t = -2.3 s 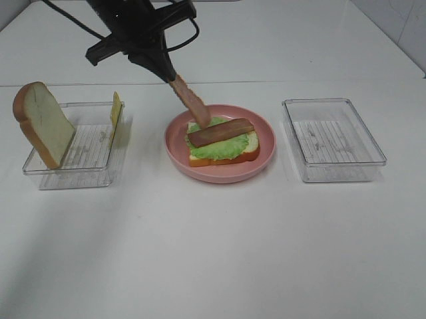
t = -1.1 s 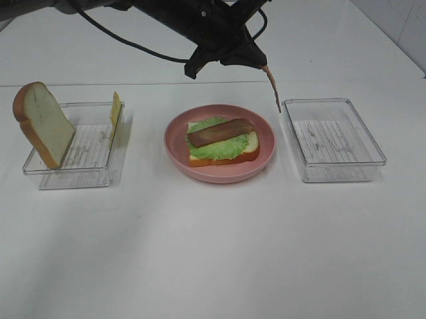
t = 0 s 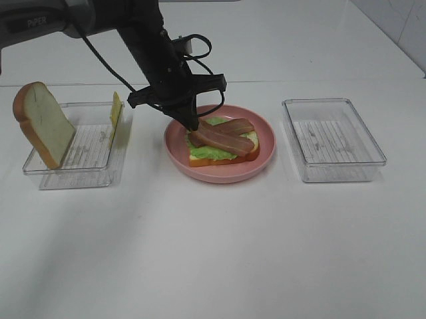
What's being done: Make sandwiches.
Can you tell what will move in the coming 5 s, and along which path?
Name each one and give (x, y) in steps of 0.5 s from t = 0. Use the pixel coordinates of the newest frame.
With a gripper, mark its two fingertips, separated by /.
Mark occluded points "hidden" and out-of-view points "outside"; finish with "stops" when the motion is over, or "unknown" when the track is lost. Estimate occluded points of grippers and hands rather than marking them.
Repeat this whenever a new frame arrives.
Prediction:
yellow cheese slice: (115, 118) (115, 118) (115, 118) (115, 118) (115, 118) (115, 118) (115, 118) (115, 118) (114, 118) (112, 116) (124, 109)
black robot gripper: (192, 130)/(197, 128) (175, 129)/(211, 125) (159, 100)/(216, 97) (141, 35)/(203, 34) (73, 45)/(138, 45) (66, 92)/(128, 92) (75, 103)/(128, 102) (83, 114)/(128, 113) (96, 121)/(124, 120) (108, 113)/(113, 114) (119, 103)/(124, 104)

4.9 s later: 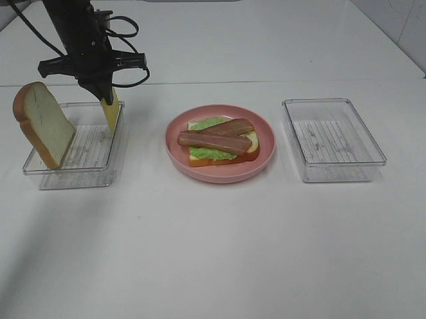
yellow cheese slice: (111, 110) (162, 108) (213, 106) (251, 107) (237, 119) (224, 131) (219, 135) stops
black robot gripper: (105, 104)/(110, 105) (157, 102)/(162, 102) (210, 101)/(215, 99) (248, 103)/(253, 100) (229, 114)/(236, 113) (211, 125)/(218, 126) (191, 94)/(224, 93) (159, 57)/(218, 54) (80, 39)/(145, 36) (16, 34)/(76, 31) (0, 57)/(44, 54)

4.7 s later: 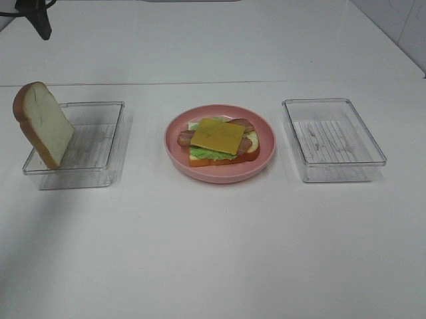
white bread slice: (44, 125) (44, 125) (44, 125) (44, 125) (47, 121) (56, 95) (116, 51) (160, 59) (193, 86) (227, 114) (222, 120)
black robot gripper: (0, 43)/(47, 40) (0, 69)/(42, 66) (1, 103)/(52, 99) (11, 124)/(64, 121) (29, 118)/(50, 120) (37, 92)/(57, 95) (98, 48)/(116, 47) (143, 56)/(159, 54) (177, 84)/(192, 82) (212, 113)/(225, 111) (188, 103)/(220, 98)

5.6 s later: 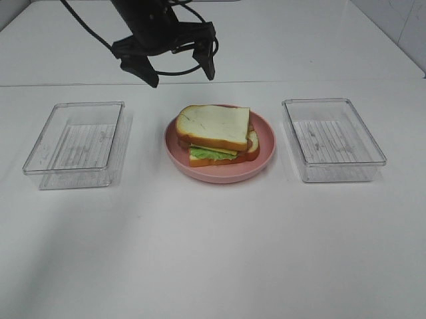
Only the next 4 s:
black robot gripper: (155, 87)/(211, 80) (90, 68)/(140, 62) (26, 49)/(70, 44) outside outside outside outside outside outside

